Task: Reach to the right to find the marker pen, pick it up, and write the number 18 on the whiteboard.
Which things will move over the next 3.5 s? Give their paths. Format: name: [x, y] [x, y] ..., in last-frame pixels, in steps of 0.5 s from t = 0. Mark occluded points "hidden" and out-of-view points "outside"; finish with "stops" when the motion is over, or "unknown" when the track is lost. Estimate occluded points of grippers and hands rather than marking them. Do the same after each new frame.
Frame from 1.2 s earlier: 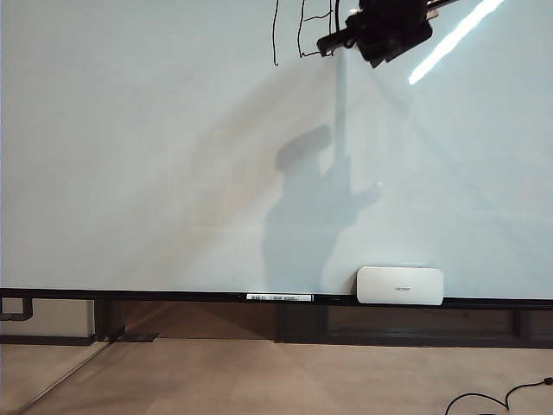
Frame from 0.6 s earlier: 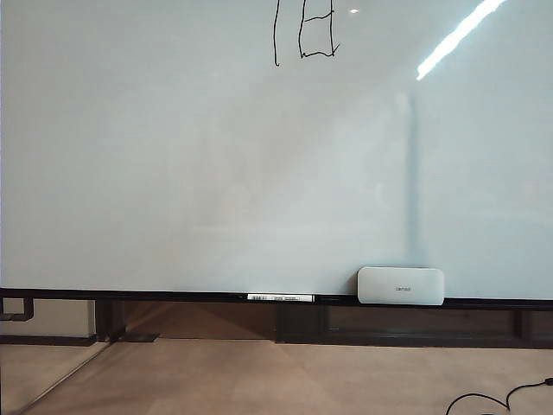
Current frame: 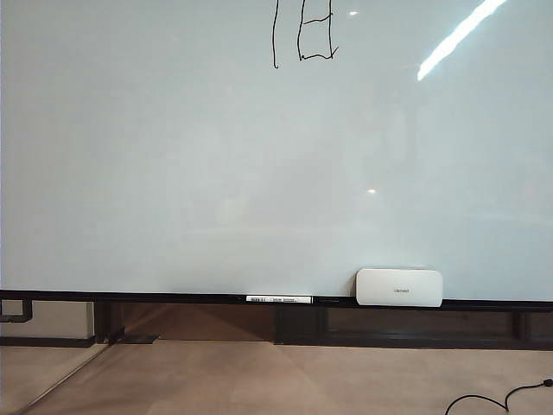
white marker pen: hidden hidden hidden hidden [537, 66] [535, 126] [531, 153] [534, 161]

